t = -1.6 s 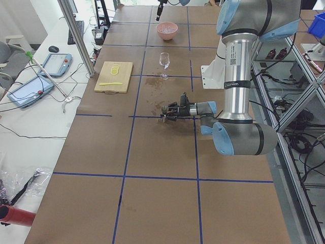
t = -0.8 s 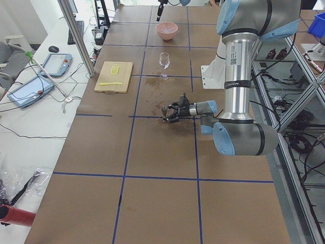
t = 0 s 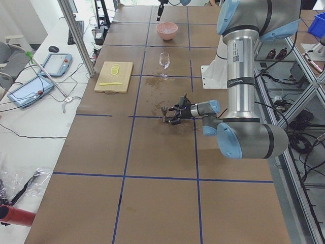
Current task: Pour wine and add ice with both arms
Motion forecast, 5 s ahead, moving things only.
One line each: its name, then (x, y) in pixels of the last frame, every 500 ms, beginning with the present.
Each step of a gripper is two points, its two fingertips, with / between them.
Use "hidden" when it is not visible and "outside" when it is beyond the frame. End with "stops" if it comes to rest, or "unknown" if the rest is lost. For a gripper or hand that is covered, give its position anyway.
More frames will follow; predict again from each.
robot's left gripper: (167, 122)/(170, 111) (172, 124)/(175, 114) (177, 122)/(181, 112) (183, 119)/(186, 109) (188, 117)/(191, 107) (190, 113)/(193, 103) (188, 109)/(192, 99) (183, 105)/(188, 95) (178, 104)/(184, 94) (176, 103)/(182, 93) (175, 102)/(181, 93)
robot's right gripper: (158, 23)/(158, 22) (160, 24)/(160, 24) (162, 27)/(162, 27) (163, 28)/(163, 28) (164, 32)/(164, 32) (163, 38)/(163, 37) (162, 43)/(162, 43) (163, 50)/(163, 49) (164, 53)/(164, 53) stops

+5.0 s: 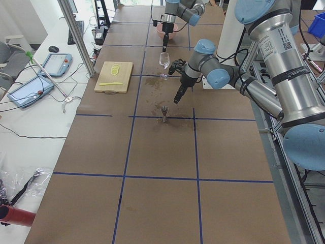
robot's left gripper: (175, 103)/(181, 93) (165, 96)/(172, 87) (149, 94)/(157, 86) (130, 109)/(139, 98) (123, 137)/(131, 121) (124, 158)/(132, 142) (133, 174)/(139, 156) (139, 182)/(145, 164) (140, 188)/(146, 169) (138, 184)/(142, 165) (137, 182)/(140, 163)
robot's right gripper: (164, 53)/(164, 51) (163, 47)/(163, 45) (156, 34)/(157, 31) (149, 24)/(150, 19) (147, 15)/(147, 10) (151, 7)/(150, 2) (156, 4)/outside (161, 6)/(161, 2) stops

